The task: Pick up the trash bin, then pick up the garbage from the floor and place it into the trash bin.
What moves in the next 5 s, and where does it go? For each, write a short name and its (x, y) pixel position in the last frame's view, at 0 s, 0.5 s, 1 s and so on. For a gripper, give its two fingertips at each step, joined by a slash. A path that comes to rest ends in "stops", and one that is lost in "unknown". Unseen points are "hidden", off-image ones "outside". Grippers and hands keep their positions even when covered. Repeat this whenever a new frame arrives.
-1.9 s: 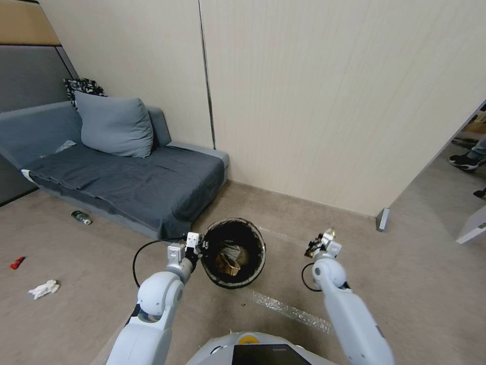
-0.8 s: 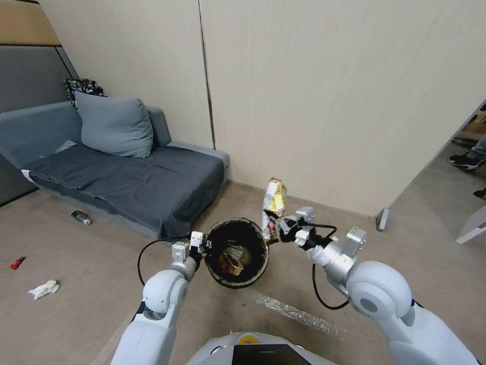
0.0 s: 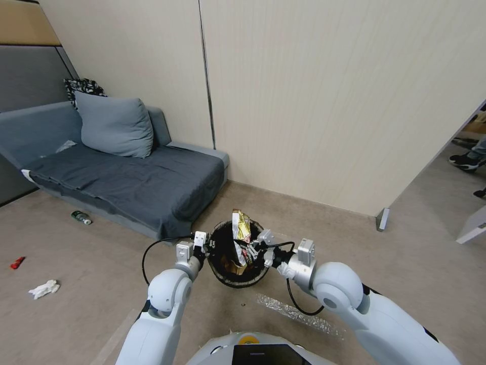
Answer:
gold and white snack bag: (242, 237) (238, 238) (237, 248) hidden hidden hidden hidden hidden hidden hidden hidden
crumpled white tissue: (45, 289) (45, 289) (45, 289) (50, 285) (59, 277) (77, 266) (126, 237) (170, 215) (204, 206) (239, 202) (270, 204)
small red candy wrapper: (17, 262) (17, 262) (17, 262) (24, 258) (36, 251) (56, 240) (113, 213) (163, 192) (200, 183) (239, 180) (272, 182)
robot's right gripper: (235, 242)/(234, 242) (236, 242)/(232, 246) (245, 236)/(230, 249) (254, 228)/(233, 245) (259, 220)/(236, 237) (330, 196)/(299, 201) (338, 232)/(307, 232) (341, 238)/(310, 238) (342, 241)/(312, 240) (343, 242)/(312, 241) (346, 244)/(316, 242)

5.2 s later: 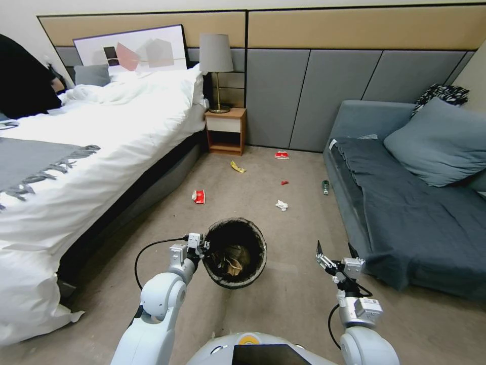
crumpled white tissue: (282, 205) (282, 205) (282, 208) (285, 217) (287, 226) (291, 237) (294, 249) (298, 262) (299, 269) stops
small red candy wrapper: (285, 182) (285, 182) (285, 184) (287, 191) (289, 197) (292, 205) (295, 212) (298, 221) (300, 225) stops
robot's right gripper: (347, 245)/(317, 242) (350, 248)/(320, 244) (350, 249)/(319, 245) (349, 249)/(319, 245) (349, 250)/(319, 246) (348, 250)/(317, 247) (347, 251)/(317, 247) (347, 251)/(316, 248) (343, 252)/(314, 250) (319, 258)/(297, 256) (306, 266)/(287, 265)

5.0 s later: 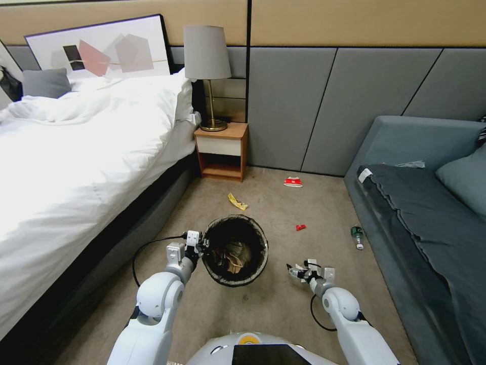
crumpled white tissue: (299, 272) (299, 272) (299, 272) (299, 272) (301, 272) (303, 270) (307, 259) (308, 224) (289, 208) (269, 220) (250, 232)
robot's right gripper: (306, 266)/(287, 265) (308, 271)/(290, 271) (310, 266)/(292, 266) (310, 271)/(292, 270) (307, 272)/(296, 272) (303, 274)/(301, 274) (307, 260)/(306, 260) (311, 222)/(310, 222) (283, 202)/(283, 203) (251, 216)/(250, 216) (240, 234)/(239, 234)

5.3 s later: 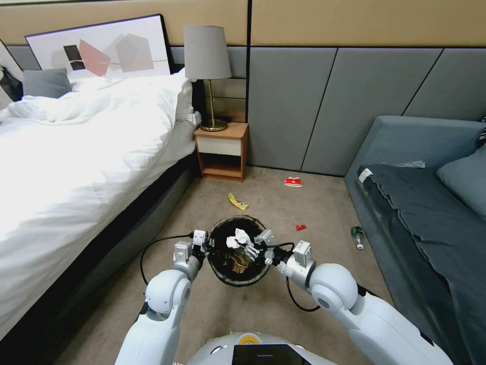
crumpled white tissue: (238, 239) (240, 245) (242, 251) (241, 253) stops
robot's right gripper: (242, 235)/(236, 241) (248, 233)/(231, 248) (253, 229)/(233, 246) (272, 205)/(249, 218) (323, 200)/(294, 203) (348, 224)/(317, 224) (350, 228)/(319, 228) (351, 231)/(321, 229) (355, 234)/(324, 232) stops

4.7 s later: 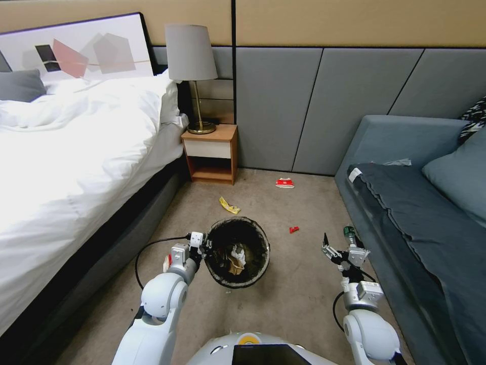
small red candy wrapper: (294, 229) (296, 235) (298, 242) (300, 249) (302, 256) (305, 264) (307, 272) (310, 280) (313, 288) stops
robot's right gripper: (355, 237)/(324, 234) (353, 238)/(323, 236) (352, 239)/(322, 236) (351, 241)/(322, 238) (351, 241)/(321, 238) (351, 242)/(321, 239) (350, 242)/(321, 239) (350, 242)/(321, 239) (349, 244)/(320, 241) (339, 261)/(315, 259) (325, 274)/(305, 274)

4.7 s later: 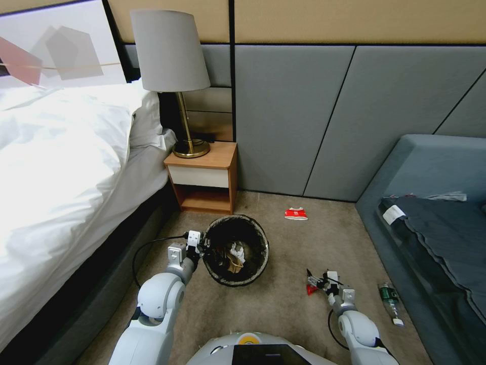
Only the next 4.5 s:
small red candy wrapper: (313, 288) (313, 288) (313, 288) (313, 288) (313, 288) (313, 289) (313, 290) (314, 290) (322, 269) (321, 237)
robot's right gripper: (330, 268)/(309, 267) (322, 277)/(303, 278) (321, 286)/(302, 287) (321, 287)/(302, 288) (320, 288)/(302, 289) (316, 289)/(305, 290) (313, 290)/(310, 290) (312, 291)/(312, 291) (319, 272)/(319, 272) (321, 229)/(321, 229)

